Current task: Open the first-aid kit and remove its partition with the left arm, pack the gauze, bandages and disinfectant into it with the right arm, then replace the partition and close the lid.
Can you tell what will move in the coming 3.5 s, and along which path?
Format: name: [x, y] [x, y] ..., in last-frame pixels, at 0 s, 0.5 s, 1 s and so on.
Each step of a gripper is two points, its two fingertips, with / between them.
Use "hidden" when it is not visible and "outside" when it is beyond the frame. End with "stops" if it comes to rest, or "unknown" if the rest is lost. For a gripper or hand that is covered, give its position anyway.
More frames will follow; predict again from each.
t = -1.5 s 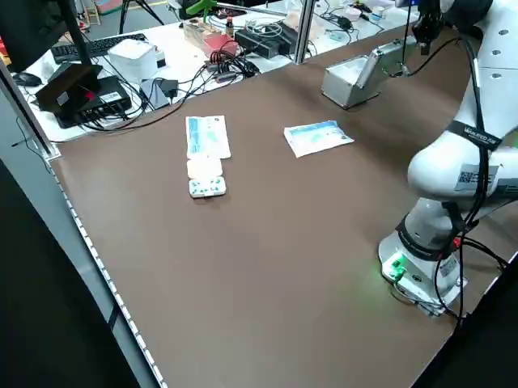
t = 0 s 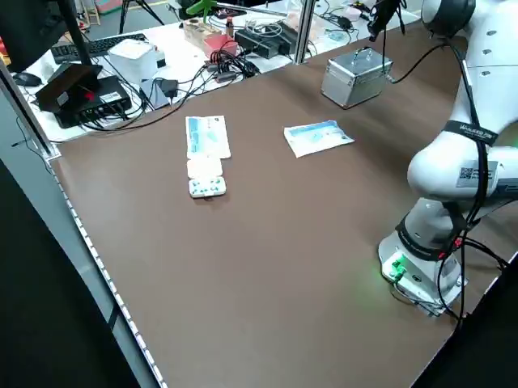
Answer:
black robot gripper: [371, 35]/[373, 41] [359, 28]/[369, 30] [347, 22]/[364, 19] [328, 17]/[349, 14] [309, 11]/[335, 9] [299, 9]/[327, 7] [292, 9]/[321, 7] outside

